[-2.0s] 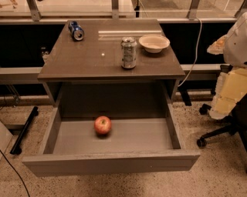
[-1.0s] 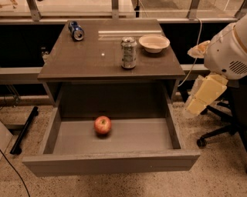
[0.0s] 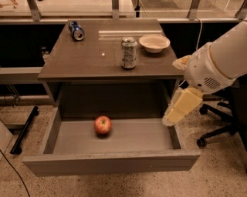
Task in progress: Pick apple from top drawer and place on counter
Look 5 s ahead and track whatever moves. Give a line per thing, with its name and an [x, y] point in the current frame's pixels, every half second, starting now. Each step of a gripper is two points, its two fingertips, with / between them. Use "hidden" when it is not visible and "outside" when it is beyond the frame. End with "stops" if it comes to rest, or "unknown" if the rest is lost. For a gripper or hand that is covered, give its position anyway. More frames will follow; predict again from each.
robot gripper: [166, 123]/[173, 64] [155, 125]/[164, 69] [144, 127]/[154, 75] [135, 131]/[146, 81] [128, 133]/[139, 87] [120, 134]/[131, 91] [112, 135]/[124, 96] [104, 136]/[118, 100] [99, 136]/[113, 104] [94, 136]/[109, 108] [90, 135]/[104, 111]

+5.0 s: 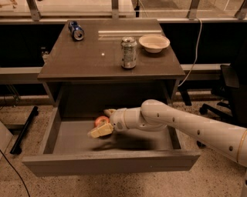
red apple: [103, 125] [104, 125] [110, 122] [119, 118] [130, 105] [134, 82] [136, 73] [125, 73] [105, 67] [91, 64] [82, 60]
robot gripper: [90, 135]/[104, 111] [93, 130]/[102, 114] [99, 126]/[107, 112] [107, 122]/[114, 107] [117, 110]/[124, 93] [120, 90]/[126, 70] [122, 82]/[127, 60] [111, 80]/[118, 60] [90, 72]/[99, 54] [75, 66]/[86, 51] [66, 60]/[79, 47]

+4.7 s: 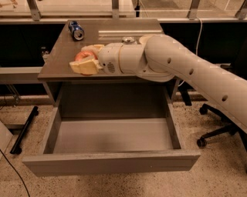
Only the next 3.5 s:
red apple: [86, 63] [80, 59] [77, 58] [75, 58] [74, 57] [74, 57] [74, 57] [77, 60]
robot gripper: [70, 65]/[82, 50] [64, 58]/[77, 46] [61, 56]/[75, 45] [59, 56]/[74, 47] [59, 55]/[73, 47] [58, 55]/[74, 46] [58, 55]/[74, 46] [53, 60]/[80, 45]

